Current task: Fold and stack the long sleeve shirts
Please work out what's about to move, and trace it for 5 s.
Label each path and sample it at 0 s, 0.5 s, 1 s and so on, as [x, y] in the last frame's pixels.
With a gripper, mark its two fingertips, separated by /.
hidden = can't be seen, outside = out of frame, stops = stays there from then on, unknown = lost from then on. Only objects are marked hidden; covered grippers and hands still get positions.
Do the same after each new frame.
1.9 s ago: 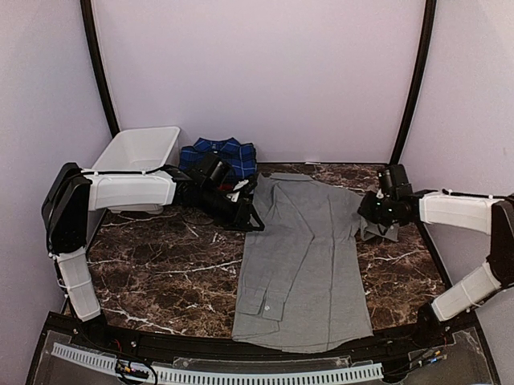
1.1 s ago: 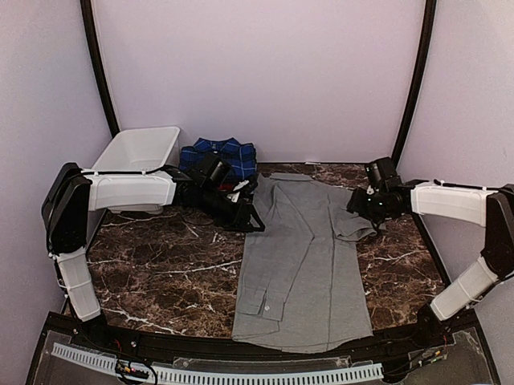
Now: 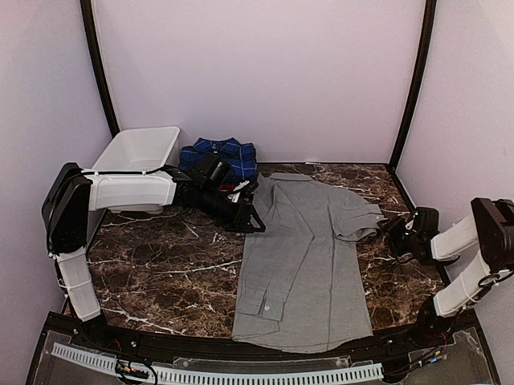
robot's left gripper: [255, 231]/[264, 230] [255, 231]/[264, 230] [257, 231]/[266, 229] [259, 226]/[267, 216] [258, 227]/[265, 210] [247, 223]/[257, 206] [252, 217]/[263, 201] [260, 220]/[269, 206] [266, 219]/[272, 210] [271, 218]/[272, 218] [274, 200]/[274, 200]
robot's right gripper: [379, 222]/[385, 237] [375, 219]/[378, 228] [378, 212]/[378, 212] [340, 175]/[340, 175] [277, 212]/[278, 212] [278, 214]/[278, 214] [279, 213]/[279, 213] [277, 215]/[277, 215] [274, 223]/[274, 223] [271, 224]/[282, 223] [318, 209]/[334, 214]

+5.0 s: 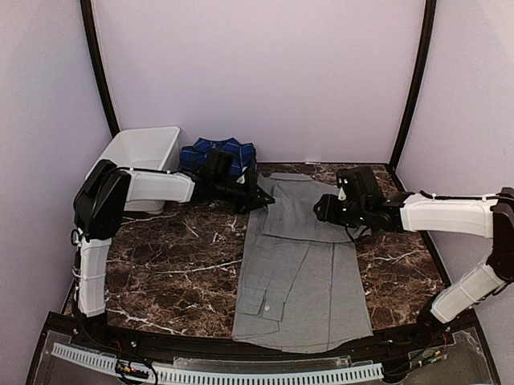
grey long sleeve shirt: [300, 260] [298, 255] [296, 253] [295, 251] [290, 248] [284, 245] stops
robot's left gripper: [274, 203]/[274, 202] [263, 156]/[263, 156] [237, 158]/[238, 157] [238, 153]/[238, 153] [223, 141]/[223, 140] [205, 131]/[205, 130] stops
robot's right gripper: [314, 208]/[329, 212] [351, 216]/[366, 225] [347, 225]/[362, 233] [344, 271]/[360, 277] [351, 298]/[369, 303] [350, 305]/[367, 309] [349, 312]/[358, 314] [350, 316]/[360, 318] [353, 313]/[366, 314] [356, 320]/[364, 321] [346, 307]/[346, 307]

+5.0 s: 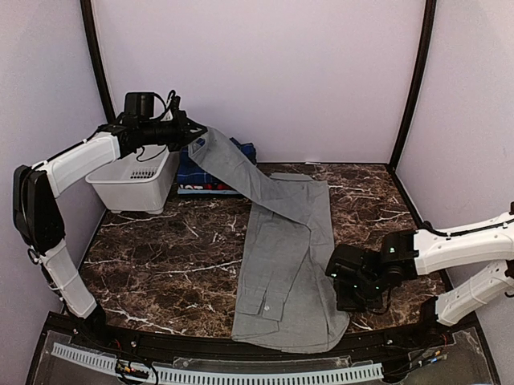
grey long sleeve shirt: [283, 245] [279, 242] [279, 242] [278, 244] [278, 248] [279, 252] [279, 253] [281, 256] [283, 261] [285, 265] [285, 265]
robot's left gripper: [206, 131]/[206, 130] [206, 128]/[206, 127] [206, 129]/[206, 128] [204, 138]/[205, 137] [211, 149]/[211, 148] [223, 157]/[224, 157] [229, 159]/[229, 159] [257, 186]/[257, 186] [281, 217]/[281, 217] [294, 234]/[295, 234] [306, 259]/[306, 259]
robot's right gripper: [346, 307]/[346, 307] [305, 304]/[305, 304] [300, 326]/[300, 326] [298, 330]/[298, 330] [289, 328]/[303, 326] [317, 233]/[323, 236] [312, 203]/[313, 204] [287, 199]/[288, 199] [290, 203]/[290, 203] [302, 181]/[303, 182] [319, 195]/[320, 196]

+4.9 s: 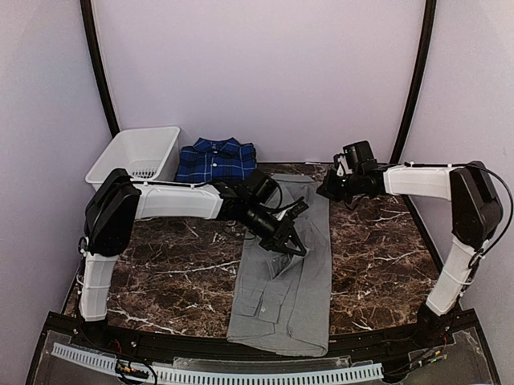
robot's left gripper: [304, 255]/[304, 255] [304, 272]/[305, 272] [311, 284]/[313, 284] [315, 284]/[316, 284] [318, 292]/[319, 292] [311, 288]/[321, 288] [281, 216]/[286, 214] [275, 228]/[278, 226] [271, 227]/[274, 226] [272, 224]/[275, 223] [275, 211]/[278, 210]
robot's right gripper: [317, 191]/[319, 192] [322, 201]/[323, 202] [322, 205]/[324, 205] [324, 210]/[326, 210] [325, 212]/[327, 213] [326, 213]/[328, 214] [306, 205]/[309, 206] [284, 194]/[286, 195] [289, 190]/[291, 191] [292, 181]/[296, 184] [287, 203]/[290, 205]

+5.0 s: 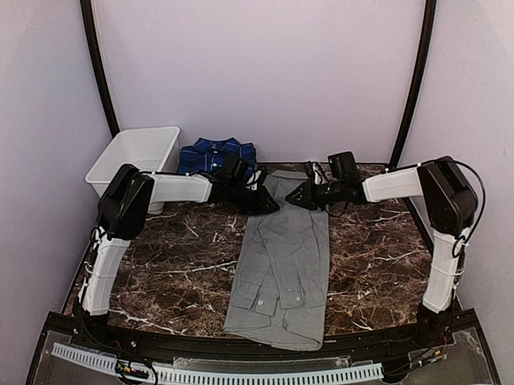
grey long sleeve shirt: [284, 261] [284, 261] [293, 255] [300, 249] stops
robot's left gripper: [275, 211]/[278, 210] [262, 221]/[266, 220] [257, 222]/[261, 221] [258, 223]/[261, 222] [251, 239]/[255, 238] [245, 269]/[251, 268] [243, 277]/[251, 276] [245, 284]/[252, 283] [248, 286]/[254, 285] [253, 288]/[257, 287] [255, 289]/[256, 289]
robot's right gripper: [287, 199]/[290, 201] [297, 224]/[299, 225] [314, 223]/[316, 225] [322, 214]/[324, 216] [325, 235]/[328, 236] [329, 254]/[334, 256] [342, 281]/[348, 285] [338, 302]/[344, 306] [333, 296]/[339, 302] [339, 287]/[342, 292] [339, 290]/[343, 295]

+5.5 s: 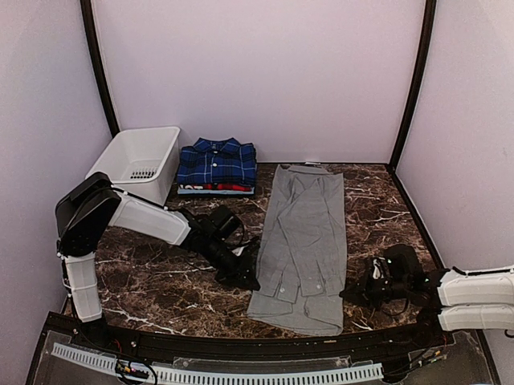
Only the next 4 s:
grey long sleeve shirt: [302, 250] [304, 240] [303, 220] [302, 206] [302, 210] [302, 219] [303, 229] stops
robot's left gripper: [258, 289]/[258, 289] [265, 271]/[265, 270] [269, 229]/[269, 228] [266, 225]/[266, 225] [264, 239]/[264, 238] [261, 255]/[263, 253] [259, 244]/[266, 236] [256, 244]/[265, 236] [246, 266]/[256, 260]
robot's right gripper: [341, 294]/[341, 294] [340, 277]/[340, 277] [339, 243]/[339, 243] [334, 223]/[334, 223] [333, 239]/[333, 239] [339, 249]/[345, 254] [328, 260]/[340, 265] [327, 282]/[338, 286] [323, 283]/[331, 286]

